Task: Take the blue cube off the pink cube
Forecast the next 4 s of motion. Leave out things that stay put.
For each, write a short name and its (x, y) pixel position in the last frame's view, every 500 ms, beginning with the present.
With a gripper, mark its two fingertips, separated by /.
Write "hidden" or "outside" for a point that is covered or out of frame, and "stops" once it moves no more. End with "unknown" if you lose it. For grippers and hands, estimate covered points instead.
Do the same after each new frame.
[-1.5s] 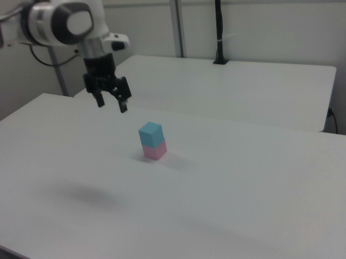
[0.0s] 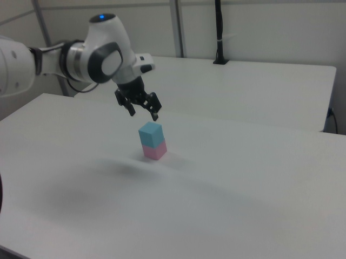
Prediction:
blue cube: (151, 135) (151, 135) (150, 133) (134, 140) (116, 151) (106, 175) (108, 186) (108, 193) (108, 198)
gripper: (156, 120)/(135, 116) (160, 138)/(140, 134) (160, 137)/(148, 135) (153, 124)/(140, 122) (124, 158)/(109, 156) (116, 183)/(100, 180) (118, 193)/(103, 190) (125, 185)/(101, 180) (129, 142)/(108, 138)

